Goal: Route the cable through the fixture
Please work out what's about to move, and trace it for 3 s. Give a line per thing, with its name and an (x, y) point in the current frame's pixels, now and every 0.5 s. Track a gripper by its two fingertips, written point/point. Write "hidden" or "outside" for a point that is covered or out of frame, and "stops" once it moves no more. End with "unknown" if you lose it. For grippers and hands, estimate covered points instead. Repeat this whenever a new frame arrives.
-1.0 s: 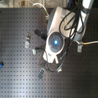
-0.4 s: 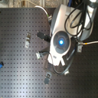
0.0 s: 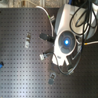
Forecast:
white cable with colored tape: (64, 37) (62, 34) (60, 32) (60, 30) stops
robot's right gripper: (59, 46)/(60, 45) (56, 43)/(56, 42) (55, 41)/(55, 41) (55, 39)/(55, 39) (56, 40)/(56, 39) (55, 39)/(55, 38) (56, 40)/(56, 40)

